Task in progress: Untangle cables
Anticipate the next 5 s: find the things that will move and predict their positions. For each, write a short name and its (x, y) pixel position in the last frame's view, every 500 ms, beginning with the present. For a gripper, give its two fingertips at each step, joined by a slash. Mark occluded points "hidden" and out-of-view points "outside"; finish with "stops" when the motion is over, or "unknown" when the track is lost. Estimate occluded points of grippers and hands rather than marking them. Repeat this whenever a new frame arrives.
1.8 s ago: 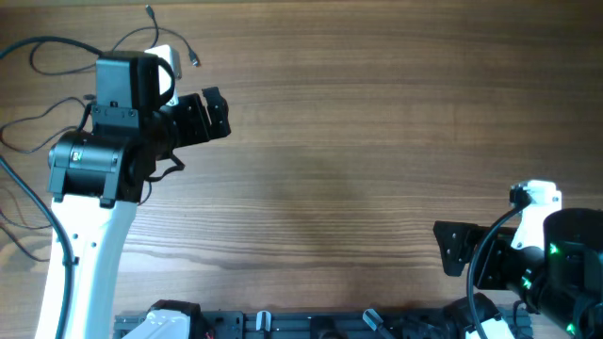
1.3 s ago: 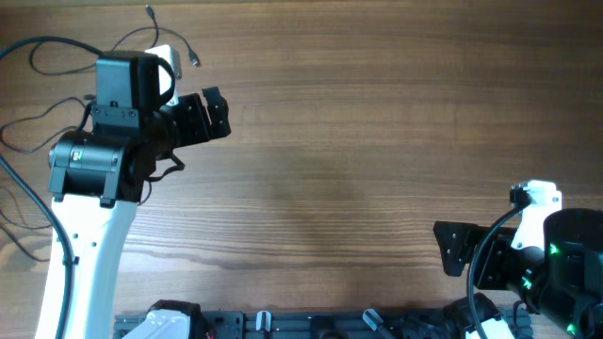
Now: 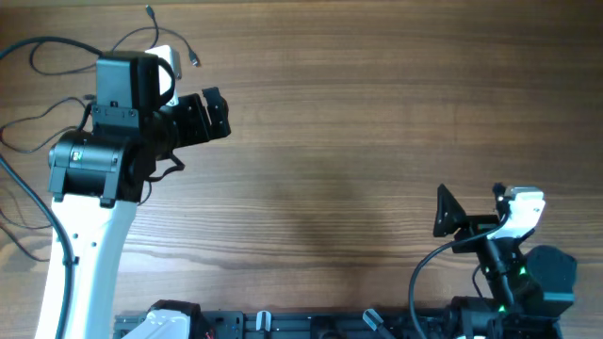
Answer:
robot's left gripper: (171, 117)/(224, 106) (171, 117)/(224, 106) (171, 117)/(224, 106) (171, 117)/(224, 106) (171, 117)/(224, 106) (171, 117)/(224, 106) (171, 117)/(224, 106) (171, 117)/(224, 106) (170, 120)/(223, 110) (180, 178)/(229, 168) (174, 199)/(222, 192)
robot's right gripper: (441, 186)/(493, 184) (439, 175)/(492, 167) (425, 178)/(474, 169) (437, 169)/(487, 164) (431, 175)/(482, 170) stops

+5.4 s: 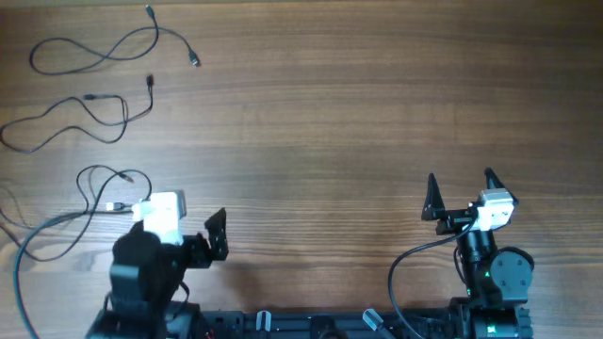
robot's left gripper: (173, 211)/(222, 211) (175, 201)/(224, 204) (177, 179)/(225, 185) (175, 171)/(225, 180) (165, 179)/(215, 181) (147, 182)/(199, 178) (147, 182)/(198, 178) (147, 182)/(198, 178) (157, 180)/(208, 179) (149, 181)/(201, 178) (148, 182)/(200, 178)

